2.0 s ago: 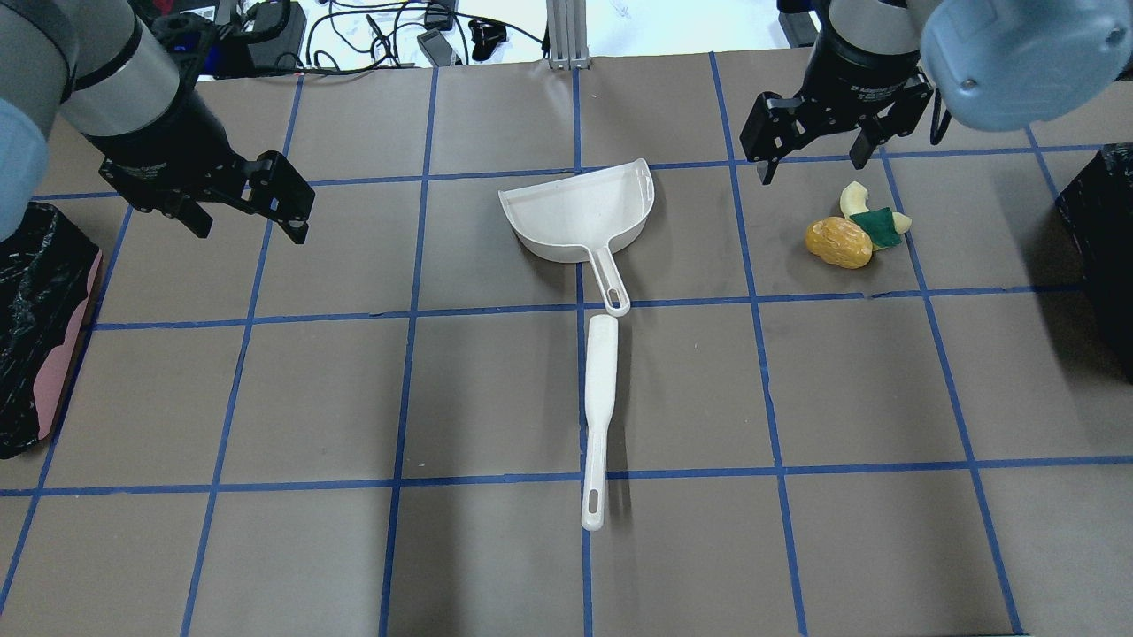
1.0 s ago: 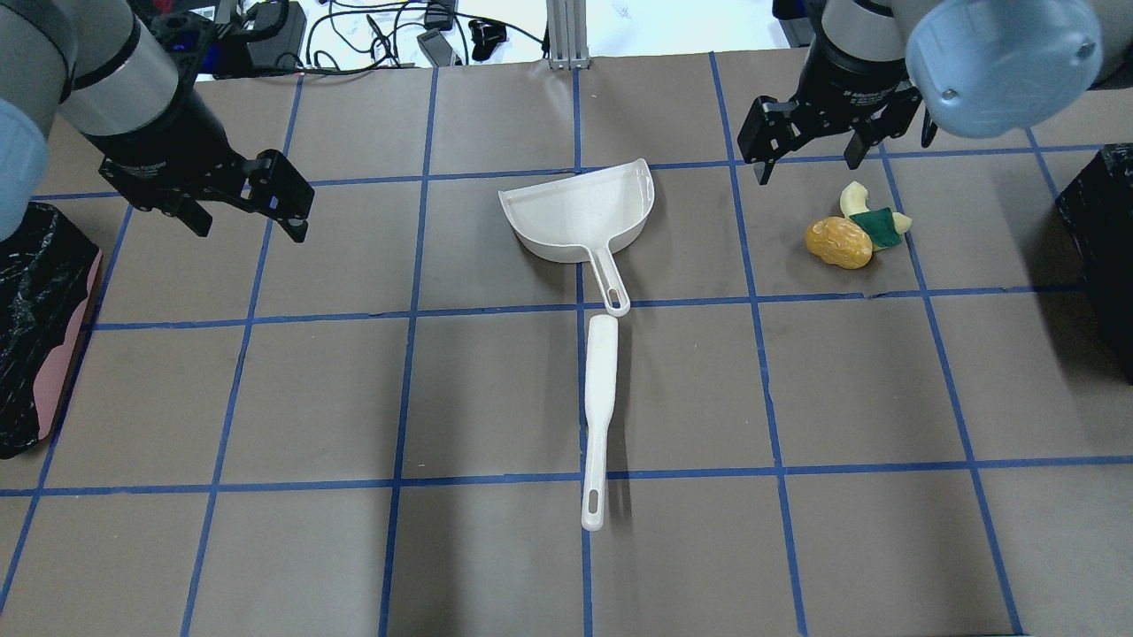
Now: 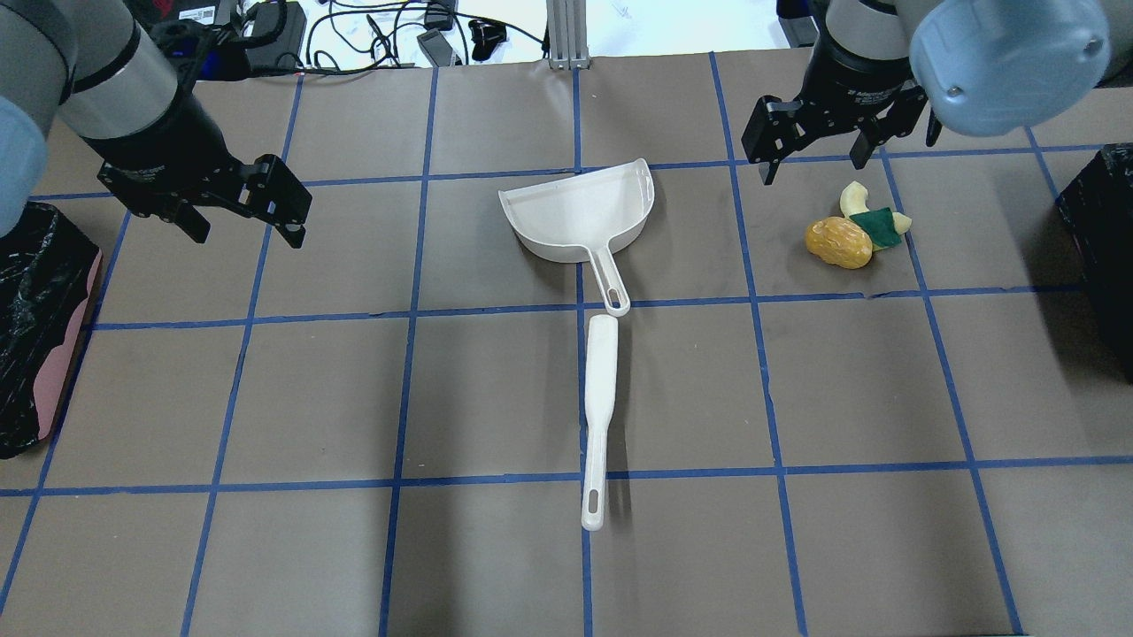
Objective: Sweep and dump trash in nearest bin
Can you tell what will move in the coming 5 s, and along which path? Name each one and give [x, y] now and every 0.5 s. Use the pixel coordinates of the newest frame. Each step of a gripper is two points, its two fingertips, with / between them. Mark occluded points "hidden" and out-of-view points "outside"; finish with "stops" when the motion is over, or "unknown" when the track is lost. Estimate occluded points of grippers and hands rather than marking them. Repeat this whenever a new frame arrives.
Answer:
white hand brush: [598, 414] [598, 414] [598, 414] [598, 414] [598, 414] [598, 414] [598, 414] [598, 414] [598, 413] [595, 408] [583, 394]
robot's left gripper: [208, 236]/[296, 240] [199, 252]/[289, 258] [246, 290]/[332, 291] [337, 325]/[425, 327] [436, 375]/[517, 380] [498, 439]/[574, 451] [536, 468]/[608, 483] [546, 475]/[614, 488] [556, 480]/[605, 490] [571, 480]/[593, 484] [566, 463]/[587, 465]
robot's right gripper: [764, 184]/[847, 172] [760, 184]/[843, 173] [730, 186]/[809, 174] [678, 187]/[748, 172] [614, 210]/[678, 198] [599, 251]/[662, 237] [577, 279]/[638, 264] [574, 295]/[634, 279] [585, 299]/[625, 289] [593, 301]/[618, 294] [595, 293]/[618, 287]

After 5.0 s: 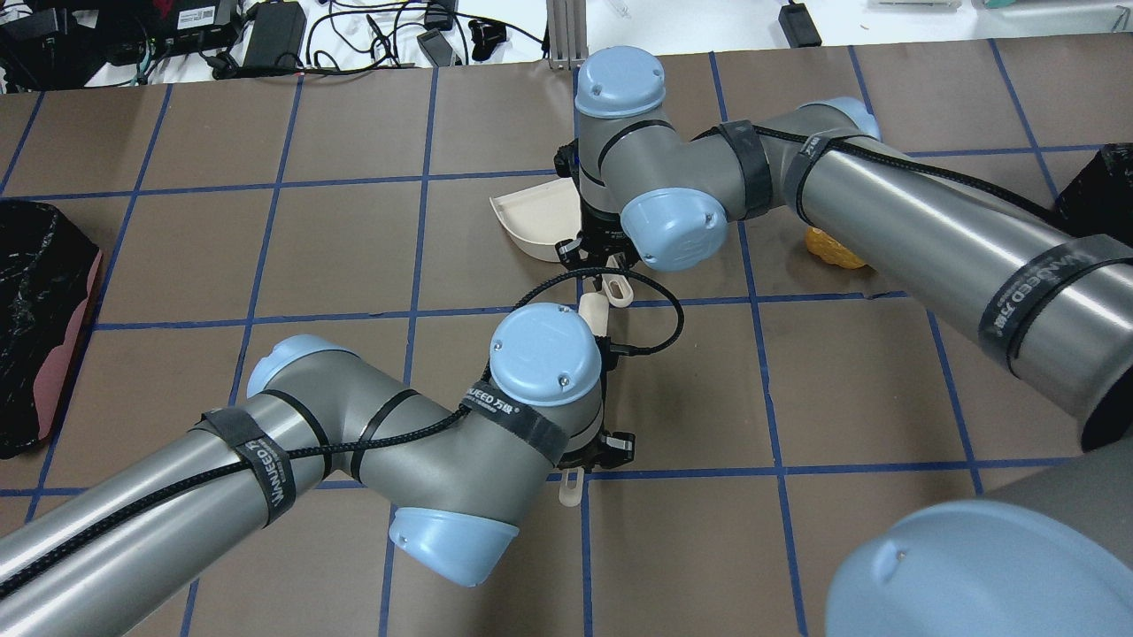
white dustpan: [574, 218] [620, 186] [716, 149] [817, 120] [907, 126] [968, 154] [1003, 194] [1018, 220] [1020, 230] [1009, 229] [989, 227]
white hand brush: [582, 393] [570, 393] [559, 332] [553, 267] [564, 215] [592, 191] [639, 189] [680, 195] [714, 201] [744, 213] [768, 226]
robot's left gripper: [565, 463]/[586, 465] [554, 464]/[576, 465] [547, 423]/[569, 422] [541, 342]/[562, 341] [556, 296]/[577, 293] [597, 260]/[617, 256] [654, 265]/[674, 259] [698, 269]/[718, 263] [734, 269]/[753, 262] [764, 276]/[783, 269] [786, 285]/[804, 277]
robot's right gripper: [596, 291]/[618, 286] [639, 261]/[663, 256] [757, 215]/[782, 209] [890, 188]/[913, 177] [1007, 192]/[1025, 177] [1101, 214]/[1111, 196] outside outside outside outside [1128, 245]/[1125, 225]

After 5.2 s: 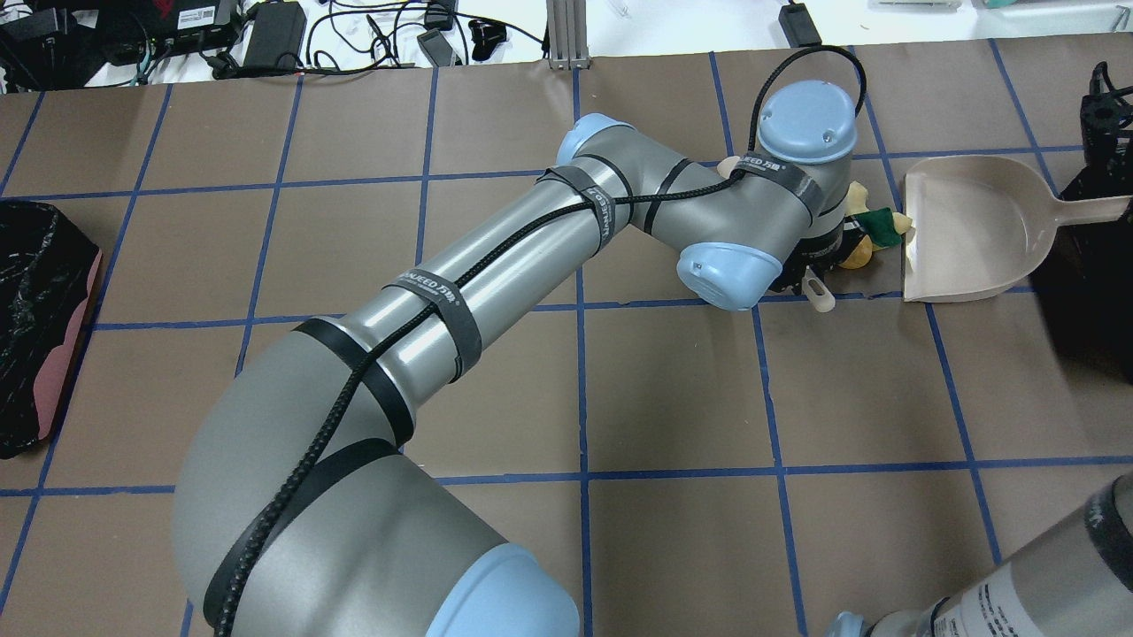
white dustpan: [983, 227] [967, 233] [954, 238] [950, 239] [947, 239] [947, 239] [942, 239] [938, 239] [940, 228] [940, 220] [936, 219]
white hand brush: [775, 230] [802, 231] [829, 228] [865, 221] [924, 234] [941, 239] [867, 207] [807, 179] [790, 175] [781, 176] [807, 190]
golden bread roll: [839, 242] hidden hidden hidden hidden hidden [916, 259] [910, 256] [913, 247] [913, 239] [910, 237]
green and yellow sponge: [875, 228] hidden hidden hidden hidden hidden hidden [940, 223] [942, 212] stops
pale yellow curved food piece: [867, 209] hidden hidden hidden [850, 198] [850, 198] [848, 198] [844, 196] [842, 197] [841, 198] hidden
robot's left gripper: [793, 288]/[811, 280] [817, 298]/[835, 289] [847, 285]/[865, 276] [879, 279]/[899, 271] [947, 299]/[969, 290] [958, 304]/[981, 295] [856, 256]/[877, 250] [793, 240]/[813, 241] [763, 237]/[781, 239] [759, 239]/[777, 241] [787, 257]/[806, 258]
robot's right gripper: [1122, 245]/[1119, 224] [1103, 251]/[1099, 231] [1089, 256]/[1085, 236] [1086, 260]/[1081, 240] [1081, 263]/[1077, 243] [1078, 266]/[1074, 246] [1074, 266]/[1071, 247] [1068, 263]/[1064, 244] [1070, 249]/[1067, 230] stops

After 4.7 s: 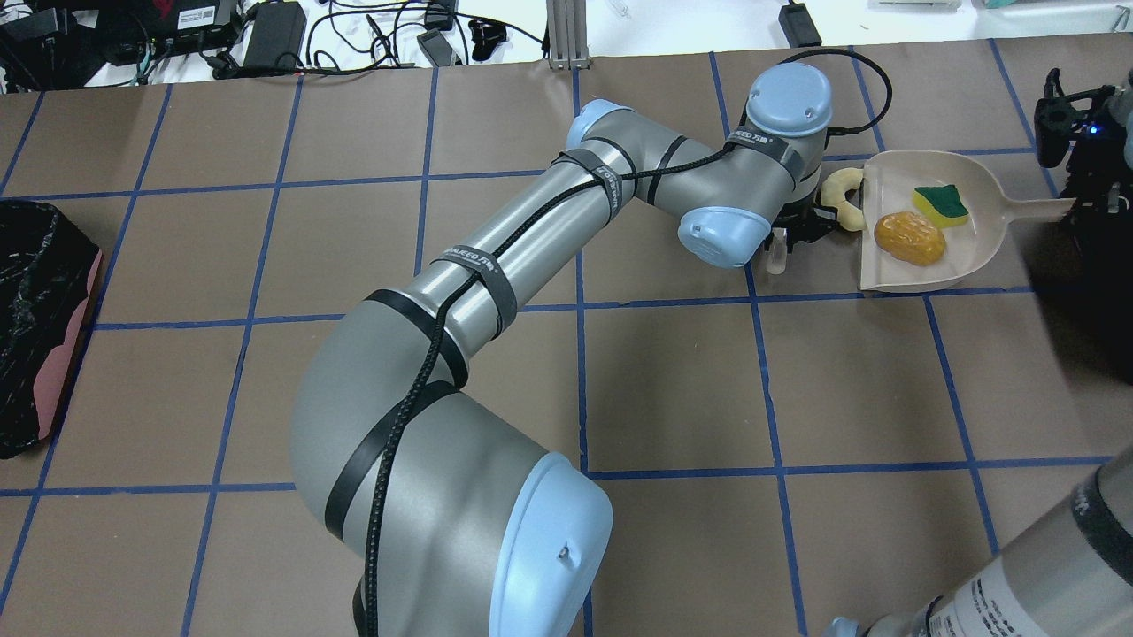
white dustpan: [937, 219] [935, 219] [933, 219] [932, 219] [928, 218] [928, 201] [963, 168] [1039, 165] [1121, 168] hidden hidden
white hand brush: [784, 180] [829, 199] [877, 223] [912, 225] [872, 194] [713, 121] [620, 182] [596, 252] [582, 324] [577, 377] [579, 385]
golden bread roll: [910, 237] [910, 237] [925, 234] hidden [931, 242] [929, 227] [963, 197] hidden hidden hidden hidden
green and yellow sponge: [940, 205] [940, 205] [946, 201] hidden [940, 195] [942, 181] [980, 150] hidden hidden hidden hidden
pale yellow curved food piece: [841, 198] hidden hidden hidden [894, 184] [889, 172] [927, 135] [1008, 128] [1096, 127] hidden hidden
robot's left gripper: [767, 245]/[786, 246] [815, 265]/[835, 266] [864, 290]/[884, 290] [910, 292]/[933, 291] [865, 270]/[888, 269] [703, 209]/[725, 207] [600, 268]/[621, 268] [575, 348]/[596, 348] [573, 407]/[595, 406] [565, 456]/[587, 456] [566, 461]/[588, 461]
robot's right gripper: [1065, 245]/[1062, 226] [1063, 245]/[1061, 226] [1060, 248]/[1058, 230] [1058, 251]/[1056, 232] [1051, 247]/[1049, 228] [1052, 237]/[1051, 217] [1088, 218]/[1090, 198] outside outside outside outside

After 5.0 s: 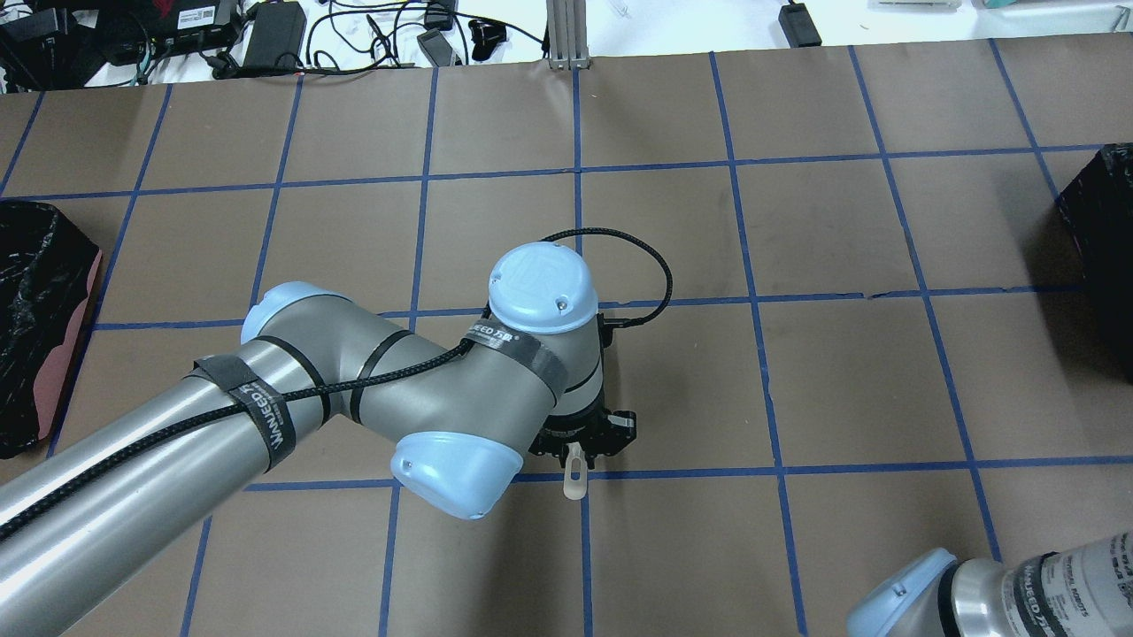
white dustpan: hidden hidden hidden hidden hidden hidden hidden hidden [1098, 92] [985, 62] [828, 44]
white hand brush: [579, 386] [580, 390] [582, 394] [585, 399] [587, 405] stops
robot's left gripper: [566, 462]/[587, 462] [564, 468]/[585, 468] [565, 466]/[587, 466] [565, 462]/[587, 463] [558, 464]/[589, 465] [552, 459]/[592, 461] [531, 387]/[604, 390] [448, 275]/[526, 265] [297, 202]/[377, 192] [233, 194]/[318, 189] [251, 204]/[335, 195]
robot's right gripper: outside outside outside outside outside outside outside outside outside outside [932, 65]/[945, 42]

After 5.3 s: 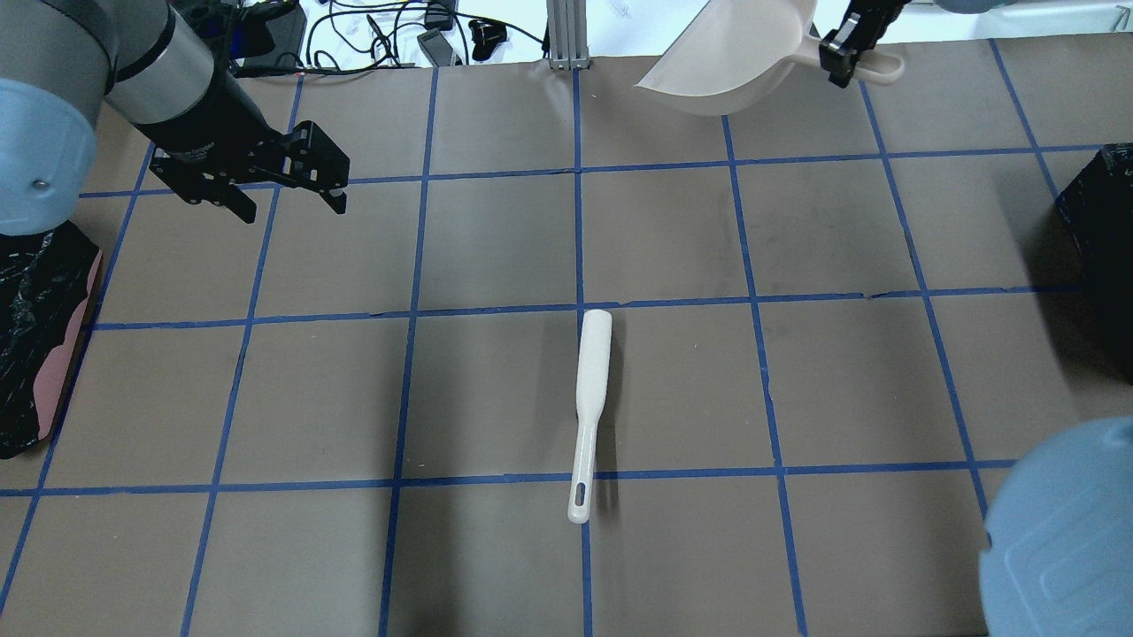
white dustpan: [745, 50] [658, 98] [613, 139] [595, 173] [583, 194] [581, 198] [578, 201] [578, 203] [579, 205] stops
robot's left gripper: [255, 214]/[339, 205] [250, 220]/[335, 212] [249, 221]/[334, 212] [250, 221]/[335, 213] [234, 227]/[321, 221] stops
robot's right gripper: [836, 94]/[854, 76] [704, 150]/[729, 143] [619, 193]/[646, 193] [586, 231]/[611, 232] [576, 248]/[601, 248] [575, 252]/[600, 251] [573, 254]/[598, 253] [574, 255]/[598, 254] [576, 261]/[600, 260] stops

